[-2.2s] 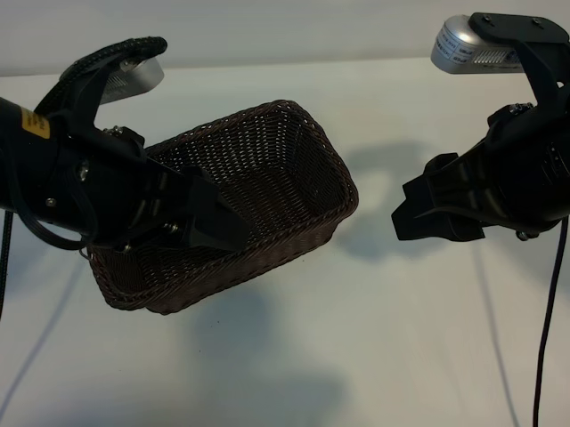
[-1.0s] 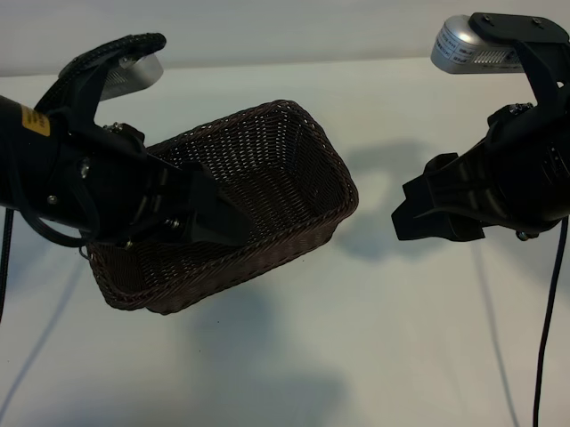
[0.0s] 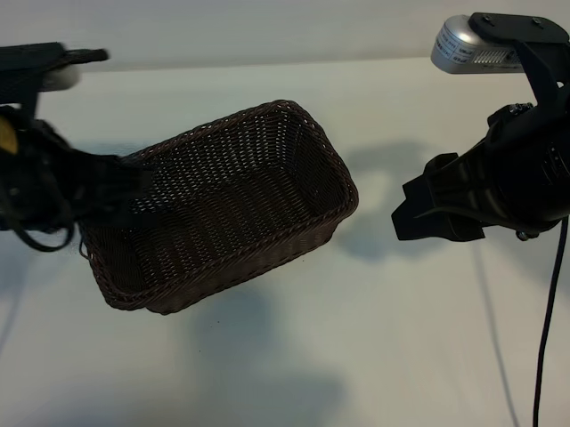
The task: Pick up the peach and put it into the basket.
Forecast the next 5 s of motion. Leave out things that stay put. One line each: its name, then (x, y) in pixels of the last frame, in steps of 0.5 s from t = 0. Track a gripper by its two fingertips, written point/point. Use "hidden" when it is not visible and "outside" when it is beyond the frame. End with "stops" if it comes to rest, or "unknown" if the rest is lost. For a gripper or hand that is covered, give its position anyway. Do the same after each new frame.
dark brown wicker basket: (216, 208) (216, 208) (216, 208) (217, 208) (221, 206) (233, 218) (237, 209) (252, 191) (270, 172) (287, 159) (296, 170)
robot's left gripper: (75, 212)/(132, 210) outside/(56, 204) (58, 240)/(106, 223) (104, 256)/(147, 240) (118, 262)/(150, 250) (124, 256)/(150, 245) (125, 220)/(145, 209) (134, 194)/(153, 182) (150, 185)/(169, 174) (186, 168)/(203, 157) (209, 189)/(225, 179)

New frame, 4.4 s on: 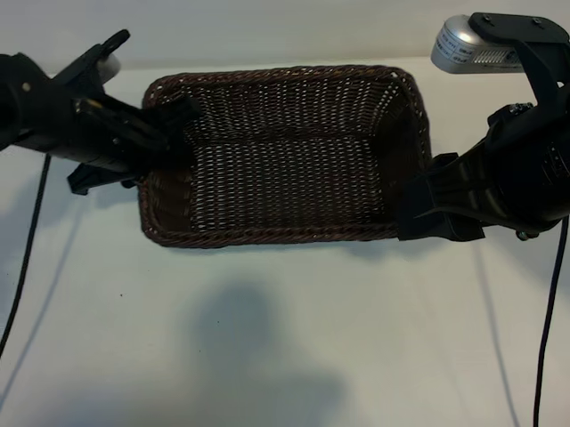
dark brown wicker basket: (285, 157) (295, 168) (304, 179) (312, 187) stops
robot's left gripper: (178, 167)/(195, 156) (208, 186)/(224, 176) (212, 187)/(228, 177) (206, 189)/(234, 172) (168, 172)/(207, 158) (116, 159)/(161, 151) (54, 177)/(105, 176) (72, 174)/(120, 170) (113, 172)/(158, 162) (138, 193)/(184, 191) (97, 198)/(145, 195)

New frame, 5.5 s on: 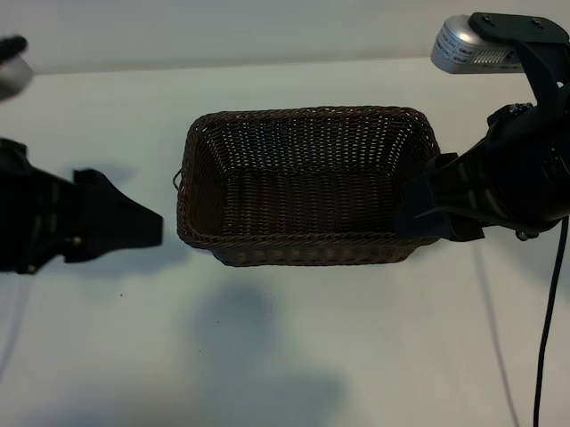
robot's left gripper: (107, 234)/(154, 229) (133, 235)/(177, 226) (142, 235)/(183, 224) (172, 249)/(215, 241) (176, 243)/(221, 235) stops
robot's right gripper: (398, 227)/(443, 220) (398, 227)/(443, 220) (398, 227)/(443, 220) (398, 227)/(443, 220) (398, 227)/(443, 220) (398, 227)/(443, 220) (398, 227)/(443, 220) (391, 208)/(436, 203) (442, 171)/(490, 158) (496, 128)/(546, 124) (475, 153)/(517, 152)

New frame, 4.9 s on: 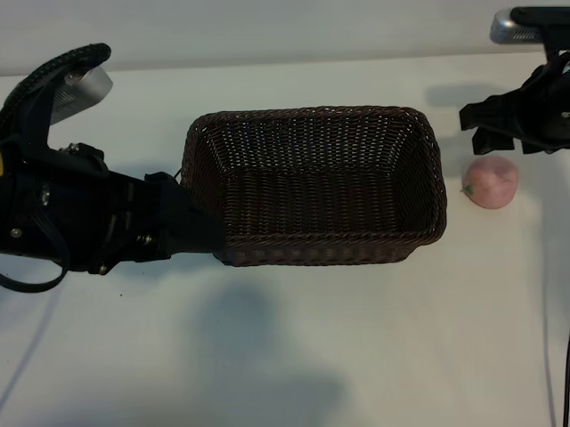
pink peach: (491, 181) (492, 184) (493, 186) (505, 160) (517, 134) (515, 120) (457, 151) (399, 182) (349, 209) (345, 216) (340, 221)
robot's right gripper: (478, 149)/(521, 148) (480, 164)/(519, 166) (471, 188)/(503, 189) (485, 179)/(488, 180) (512, 137)/(515, 137) (531, 102)/(535, 102) (422, 121)/(426, 120) (364, 174)/(367, 173) (347, 209)/(350, 209) (331, 206)/(355, 200) (319, 190)/(353, 181)

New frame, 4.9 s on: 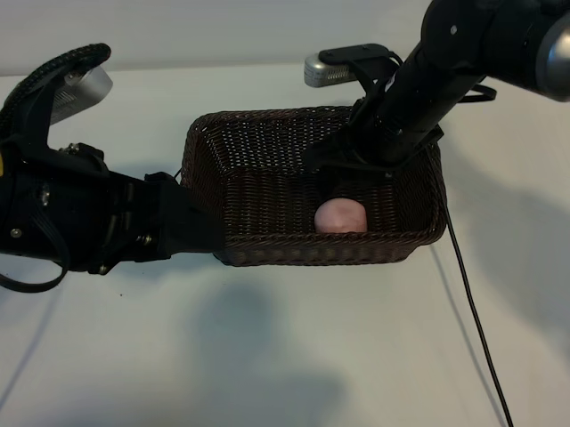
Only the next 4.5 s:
robot's right gripper: (319, 193)/(352, 185) (379, 139)/(418, 129) (427, 149)/(468, 141) (451, 153)/(495, 147) (424, 176)/(469, 173) (415, 206)/(460, 202) (406, 219)/(452, 215) (399, 223)/(445, 218) (400, 223)/(445, 218) (404, 232)/(451, 227)

